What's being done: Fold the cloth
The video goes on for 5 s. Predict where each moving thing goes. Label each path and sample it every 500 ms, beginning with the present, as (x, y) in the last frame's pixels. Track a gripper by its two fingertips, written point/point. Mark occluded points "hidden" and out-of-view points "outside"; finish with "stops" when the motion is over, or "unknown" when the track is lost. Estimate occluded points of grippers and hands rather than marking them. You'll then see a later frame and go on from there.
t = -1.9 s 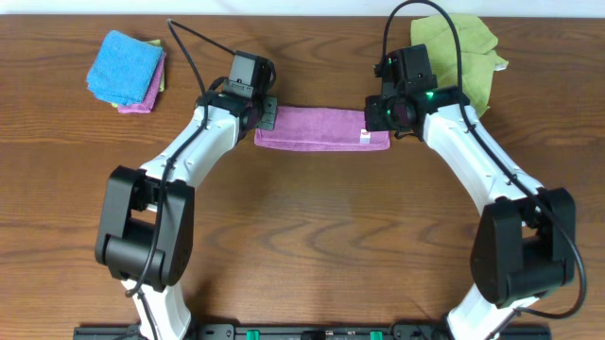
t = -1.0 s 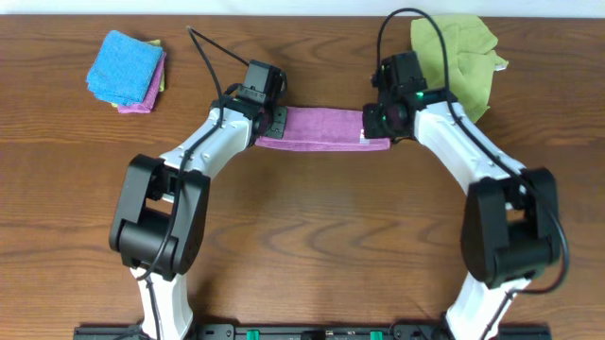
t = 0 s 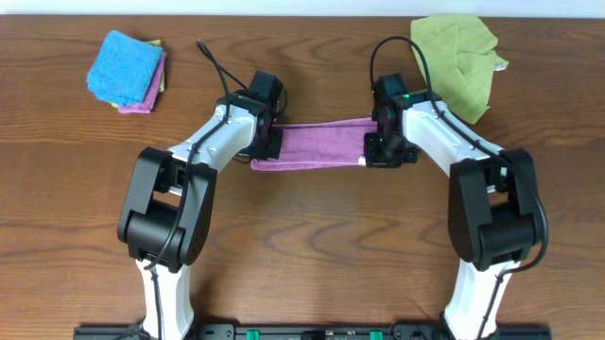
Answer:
robot's left gripper: (261, 153)/(262, 153) (262, 151)/(262, 152) (262, 149)/(263, 149) (263, 149)/(263, 149) (262, 150)/(263, 150) (262, 150)/(263, 150) (263, 150)/(264, 150) (263, 150)/(264, 150) (263, 150)/(264, 150) (267, 151)/(268, 151) (287, 157)/(287, 157)
robot's right gripper: (381, 165)/(381, 165) (380, 137)/(380, 137) (369, 130)/(369, 130) (369, 146)/(369, 146) (370, 158)/(370, 158) (391, 142)/(420, 140) (390, 170)/(409, 178) (377, 142)/(394, 152) (370, 152)/(377, 155) (375, 144)/(375, 144) (334, 134)/(334, 134)

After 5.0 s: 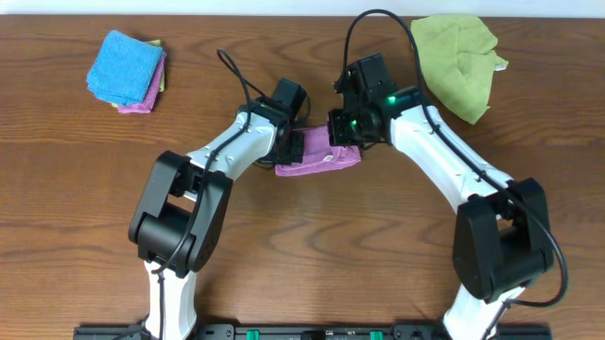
purple cloth: (318, 150) (312, 149) (305, 148) stops
robot's left gripper: (287, 157)/(287, 157) (252, 101)/(253, 101) (144, 112)/(145, 112) (148, 116)/(149, 116) (148, 116)/(149, 116) (173, 138)/(189, 137) (220, 152)/(246, 153) (248, 159)/(276, 160) (248, 159)/(276, 160) (251, 160)/(278, 161) (248, 145)/(277, 142)
robot's right gripper: (334, 134)/(334, 134) (339, 131)/(339, 131) (300, 139)/(300, 139) (291, 146)/(291, 146) (242, 154)/(263, 144) (314, 118)/(341, 111) (526, 221)/outside (491, 225)/(563, 225) (421, 192)/(475, 176) (459, 183)/(520, 182) (461, 186)/(522, 187)

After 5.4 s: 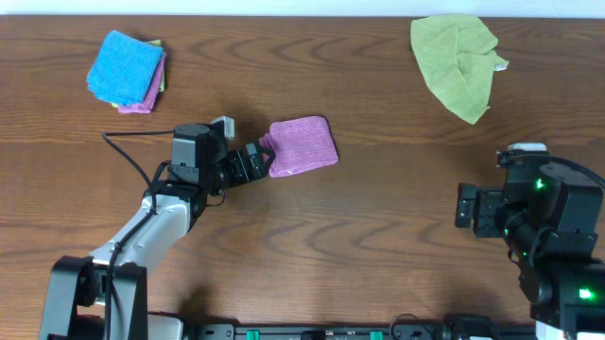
purple cloth: (301, 145) (301, 145) (301, 145) (301, 144) (305, 137) (235, 101) (146, 58) (102, 41) (115, 53) (115, 50) (115, 46)
robot's left gripper: (244, 163)/(274, 154) (266, 164)/(289, 154) (259, 172)/(283, 157) (266, 168)/(289, 152) (289, 151)/(290, 150) (247, 50)/(248, 50) (89, 26)/(89, 25) (107, 55)/(107, 54) (113, 53)/(113, 53) stops

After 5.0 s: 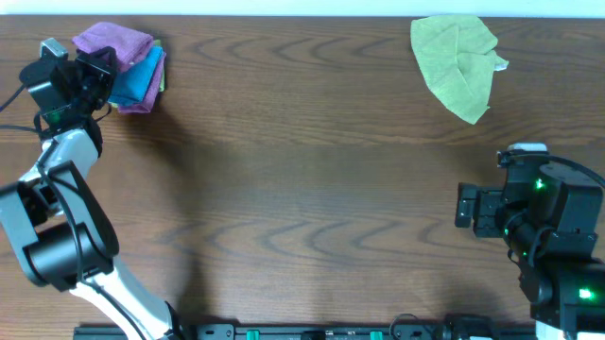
purple cloth: (114, 46) (123, 46) (120, 56) (123, 62) stops
robot's left gripper: (111, 50)/(111, 49) (121, 53)/(121, 52) (114, 76)/(115, 70) (118, 92)/(119, 68) (112, 108)/(113, 77) (88, 91)/(117, 76) (105, 149)/(165, 158) (42, 220)/(124, 207) (43, 232)/(124, 218) (71, 232)/(139, 218) (98, 221)/(156, 208)

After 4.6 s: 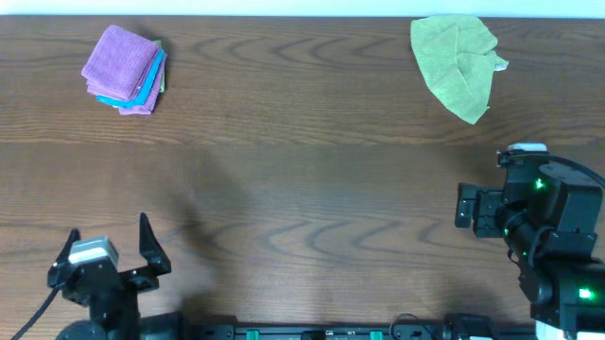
robot's left gripper: (79, 227)/(143, 213) (107, 219)/(163, 208) (120, 211)/(168, 197) stops
robot's right gripper: (461, 186)/(522, 187) (461, 186)/(522, 187) (461, 186)/(522, 187) (461, 186)/(522, 187) (461, 186)/(522, 187) (461, 186)/(522, 187) (466, 177)/(529, 178) (433, 203)/(491, 194) (418, 212)/(469, 204) stops

